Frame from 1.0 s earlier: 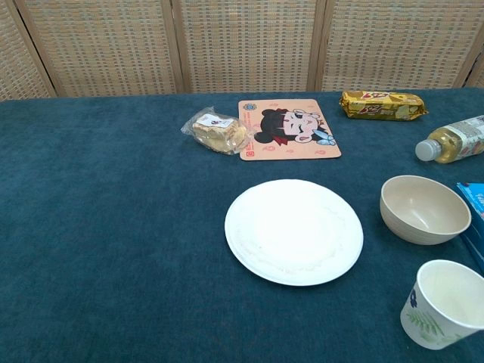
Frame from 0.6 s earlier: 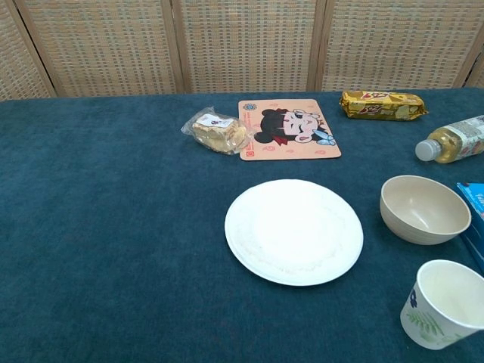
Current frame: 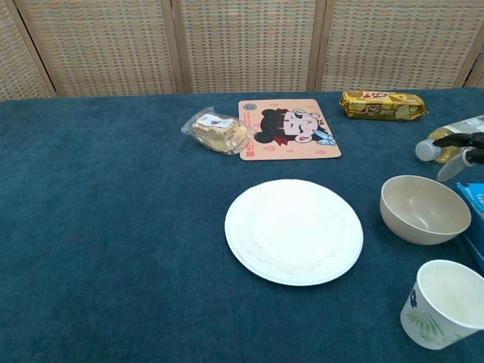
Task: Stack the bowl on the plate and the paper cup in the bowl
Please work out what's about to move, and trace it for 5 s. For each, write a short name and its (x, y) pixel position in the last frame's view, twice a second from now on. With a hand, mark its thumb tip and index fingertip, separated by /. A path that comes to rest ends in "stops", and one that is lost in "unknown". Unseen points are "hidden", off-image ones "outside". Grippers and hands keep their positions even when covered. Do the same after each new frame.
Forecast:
beige bowl: (425, 210) (425, 210) (422, 208) (384, 195) (328, 179) (276, 182) (266, 200) (281, 206) (300, 209) (297, 211) (296, 211)
five-fingered robot hand: (482, 223)/(439, 179) (467, 245)/(428, 207) (442, 237)/(427, 228) (418, 200)/(408, 202) (366, 158)/(355, 163) (304, 162)/(295, 167) (293, 185)/(284, 190) (331, 198)/(301, 185) (394, 210)/(318, 148) (482, 246)/(403, 191) (482, 321)/(482, 261)

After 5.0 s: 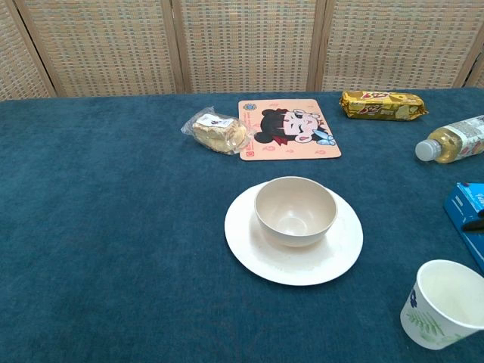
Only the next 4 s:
paper cup with leaf print: (445, 305) (445, 305) (444, 308) (435, 281) (389, 201) (326, 169) (303, 180) (299, 195) (297, 204)
five-fingered robot hand: (482, 321)/(482, 261) (482, 337)/(446, 295) (482, 331)/(472, 319) (480, 292)/(472, 290) (430, 202)/(421, 200) (356, 166)/(349, 161) (327, 178)/(320, 173) (327, 192)/(311, 186) (335, 192)/(296, 166)

